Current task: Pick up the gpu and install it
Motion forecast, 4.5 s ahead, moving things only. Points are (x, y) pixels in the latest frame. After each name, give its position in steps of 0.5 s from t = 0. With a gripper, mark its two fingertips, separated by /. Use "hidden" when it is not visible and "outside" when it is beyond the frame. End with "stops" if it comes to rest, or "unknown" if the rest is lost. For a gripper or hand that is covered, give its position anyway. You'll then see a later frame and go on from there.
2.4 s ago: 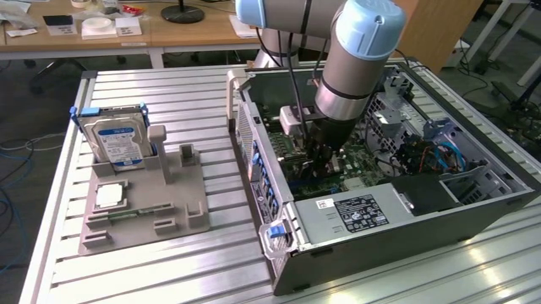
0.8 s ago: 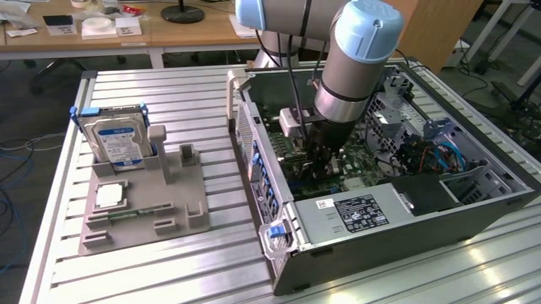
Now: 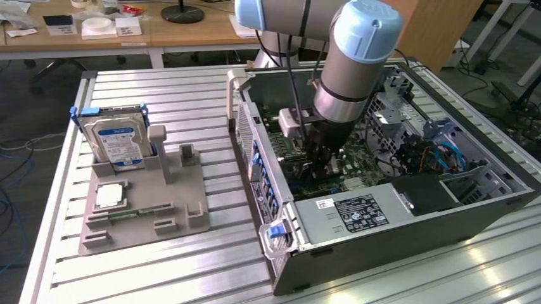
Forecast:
black robot gripper: (315, 171)/(314, 165) (315, 171)/(313, 166) (314, 171)/(313, 166) (314, 171)/(313, 166) (314, 172)/(312, 167) (314, 173)/(312, 168) (314, 174)/(312, 166) (315, 170)/(312, 160) (317, 164)/(313, 153) (318, 155)/(315, 144)

